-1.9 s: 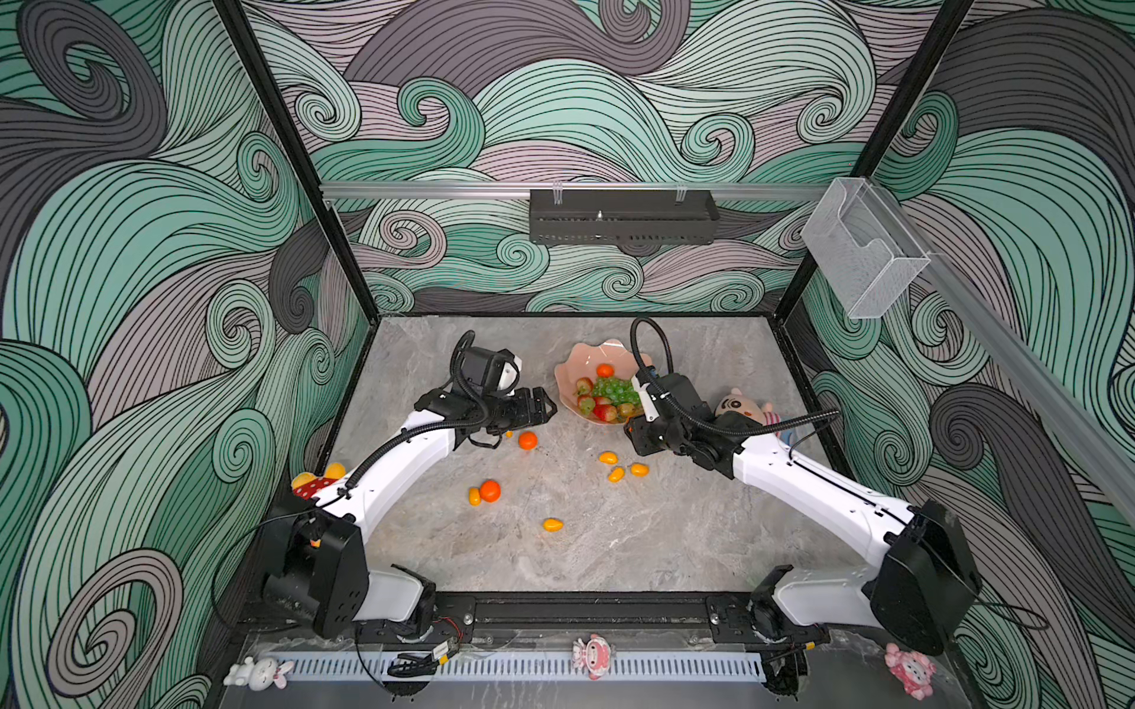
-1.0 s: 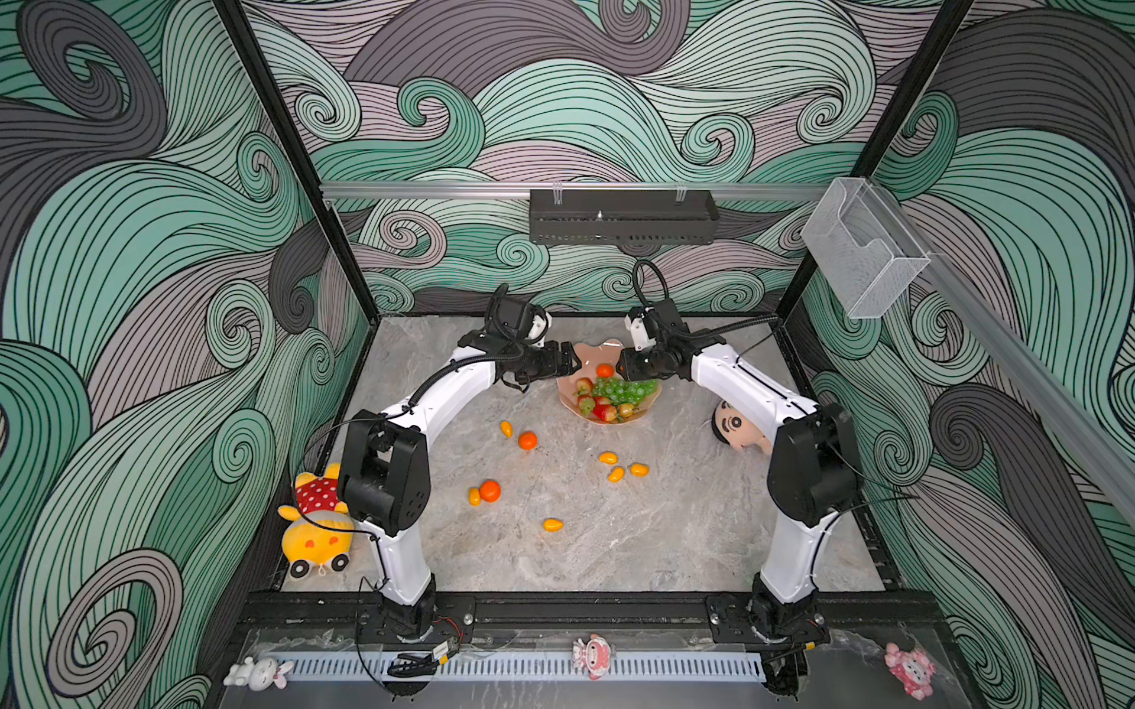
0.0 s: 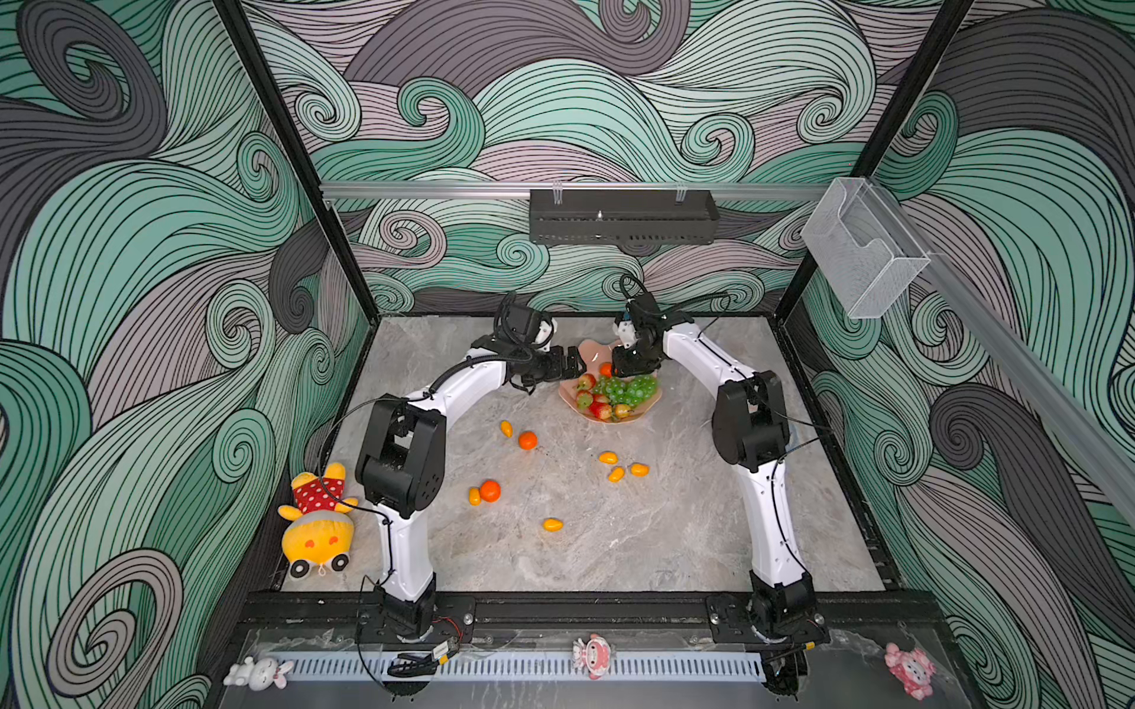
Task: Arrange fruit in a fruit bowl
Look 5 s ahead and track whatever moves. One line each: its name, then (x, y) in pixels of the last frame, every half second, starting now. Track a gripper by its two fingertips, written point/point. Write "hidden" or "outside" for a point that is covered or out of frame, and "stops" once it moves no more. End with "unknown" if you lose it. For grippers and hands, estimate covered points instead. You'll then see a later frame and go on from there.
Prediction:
robot's left gripper: (552, 375)/(587, 369) (551, 374)/(586, 368) (537, 359)/(575, 355) (507, 408)/(547, 401) (480, 464)/(522, 454) (462, 481)/(505, 466) (451, 478)/(492, 456) (452, 474)/(490, 450) stops
robot's right gripper: (613, 373)/(627, 371) (611, 364)/(629, 362) (616, 352)/(637, 347) (613, 407)/(634, 402) (580, 466)/(601, 455) (545, 480)/(567, 467) (521, 468)/(547, 454) (514, 451)/(539, 439) (511, 446)/(534, 435) (512, 446)/(531, 436) (533, 462)/(549, 453)

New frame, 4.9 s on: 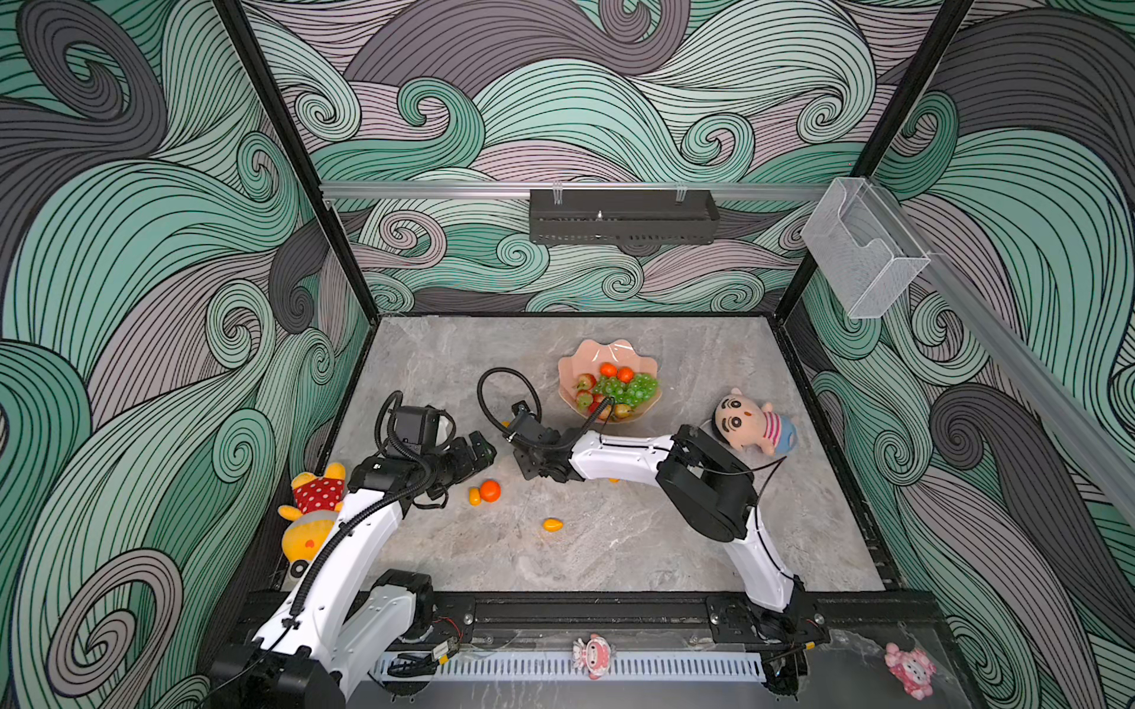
round orange tangerine: hidden hidden hidden (602, 461) (625, 448) hidden hidden hidden (617, 367) stops
robot's left gripper: (458, 474)/(495, 451) (471, 489)/(507, 467) (497, 489)/(535, 473) (511, 467)/(548, 453) (524, 448)/(562, 437) (538, 422)/(577, 415) (557, 385)/(595, 382) (561, 371)/(597, 368) (558, 372)/(592, 367) stops
robot's right gripper: (525, 455)/(541, 446) (559, 486)/(574, 478) (574, 482)/(590, 476) (594, 460)/(609, 455) (616, 447)/(632, 444) (635, 423)/(650, 421) (633, 375)/(646, 376) (629, 362)/(641, 363) (617, 360)/(628, 360) (612, 361)/(626, 361) (614, 354)/(633, 352)

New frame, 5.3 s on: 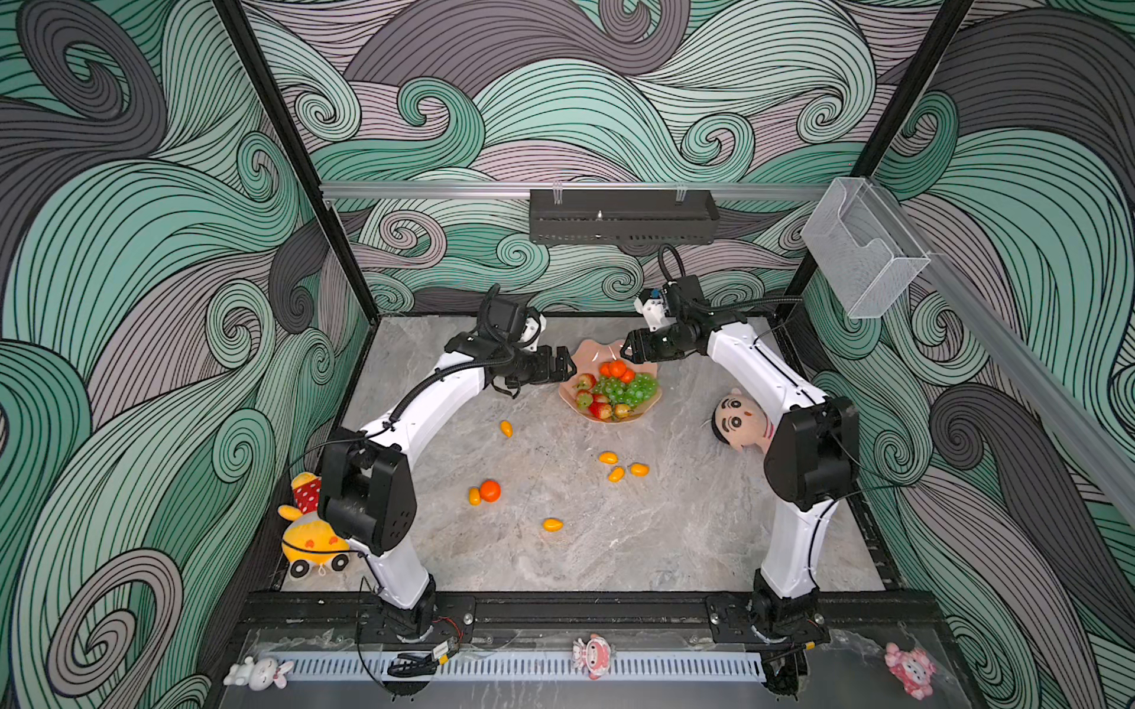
robot's left gripper: (538, 376)/(575, 371) (507, 409)/(548, 402) (466, 460)/(510, 446) (446, 488)/(490, 469) (424, 485)/(467, 458) (417, 486)/(455, 453) (421, 488)/(458, 455) (431, 487)/(466, 456) (435, 484)/(470, 454) (440, 486)/(475, 455) (430, 485)/(465, 453)
robot's right gripper: (621, 354)/(642, 352) (613, 397)/(636, 393) (580, 452)/(605, 440) (545, 484)/(569, 468) (502, 500)/(524, 480) (483, 505)/(504, 483) (480, 503)/(498, 485) (486, 502)/(501, 488) (497, 502)/(510, 489) (496, 501)/(513, 485) (478, 497)/(495, 479)

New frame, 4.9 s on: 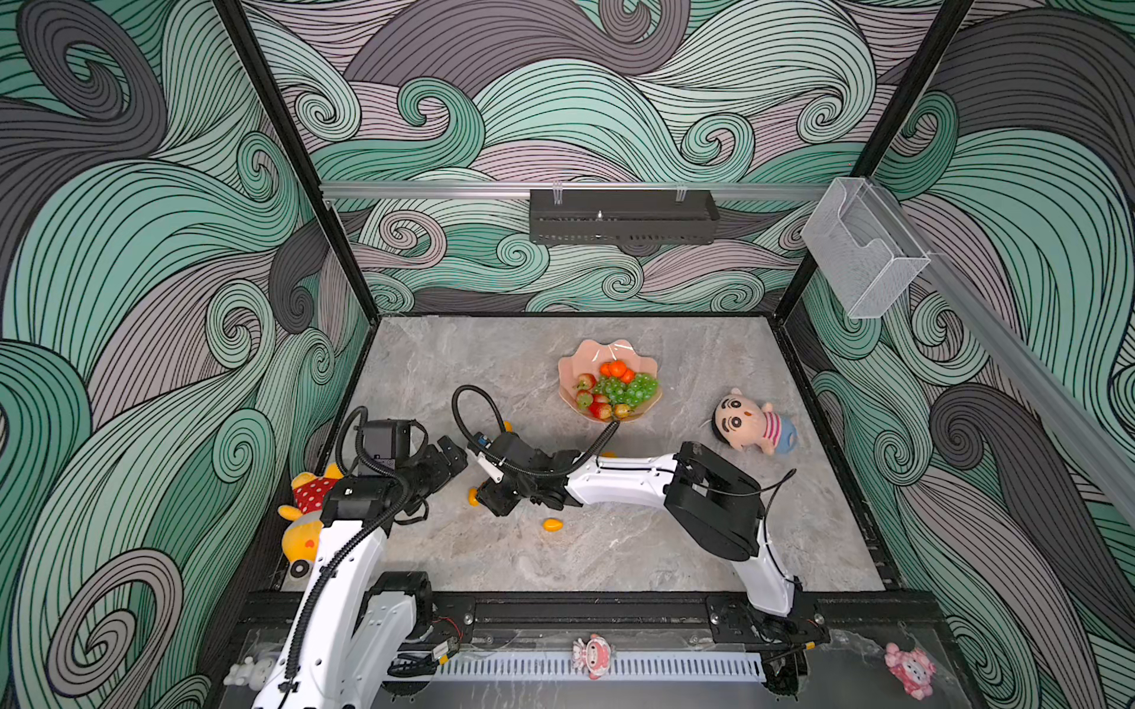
round orange tangerine: hidden hidden hidden (503, 495) (534, 494) (567, 475) (599, 409) (607, 376) stops
robot's left gripper: (430, 485)/(466, 453) (428, 485)/(464, 453) (429, 485)/(464, 453) (436, 480)/(470, 449) (458, 482)/(493, 456) (487, 472)/(524, 451) (506, 418)/(544, 402) (528, 388)/(565, 376) stops
robot's right gripper: (478, 497)/(495, 479) (482, 500)/(497, 483) (483, 499)/(495, 486) (496, 504)/(507, 493) (528, 505)/(539, 494) (561, 482)/(572, 474) (589, 411)/(601, 407) (599, 379)/(611, 377) (589, 375)/(600, 372) stops

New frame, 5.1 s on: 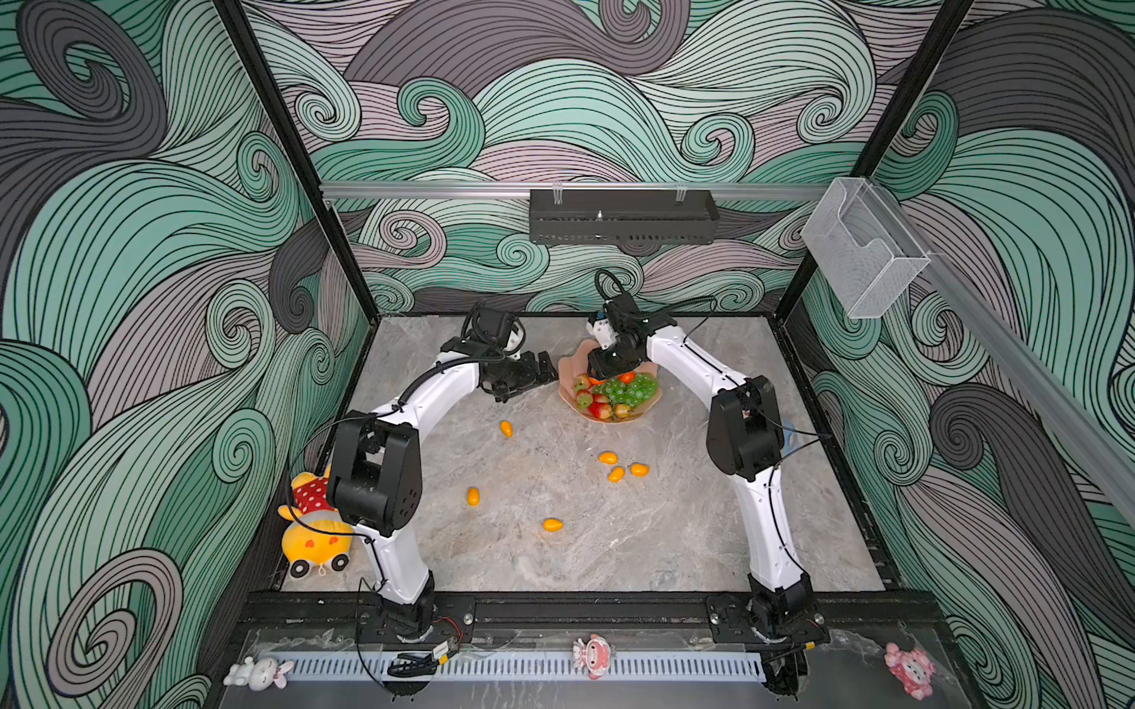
robot's left gripper: (523, 390)/(558, 377) (508, 418)/(548, 407) (490, 462)/(532, 450) (477, 496)/(518, 479) (471, 499)/(512, 478) (474, 501)/(514, 479) (475, 502)/(514, 481) (482, 500)/(521, 480) (498, 497)/(537, 480) (529, 460)/(568, 447) (539, 427)/(579, 416)
robot's right gripper: (589, 373)/(605, 368) (604, 408)/(623, 402) (599, 486)/(617, 475) (560, 524)/(573, 507) (544, 536)/(552, 519) (546, 543)/(553, 527) (547, 539)/(552, 527) (557, 541)/(563, 530) (587, 520)/(593, 513) (604, 474)/(611, 470) (627, 428)/(633, 426)

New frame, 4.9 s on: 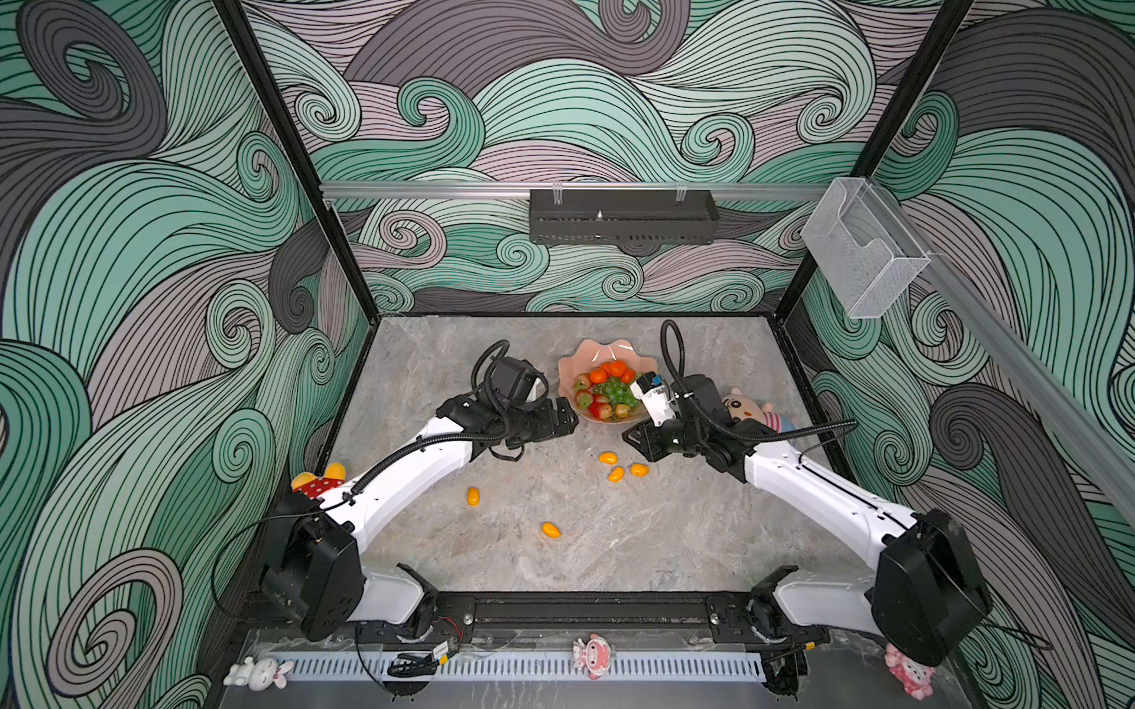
small yellow oval kumquat: (550, 530) (550, 530) (550, 530) (550, 530) (550, 530) (550, 530) (550, 530) (550, 530) (550, 530) (555, 530) (573, 502)
robot's left gripper: (538, 432)/(578, 421) (537, 401)/(577, 391) (522, 393)/(560, 382) (516, 404)/(553, 391) (489, 450)/(529, 435) (468, 499)/(510, 481) (466, 505)/(508, 486) (466, 505)/(508, 485) (466, 505)/(508, 486) (467, 503)/(509, 485) (487, 481)/(527, 466)
robot's right gripper: (623, 437)/(629, 434) (611, 392)/(617, 390) (596, 381)/(601, 379) (593, 403)/(598, 400) (578, 489)/(589, 476) (554, 529)/(566, 513) (544, 539)/(553, 525) (545, 541)/(553, 530) (548, 541)/(554, 532) (554, 537)/(559, 531) (571, 506)/(576, 501)

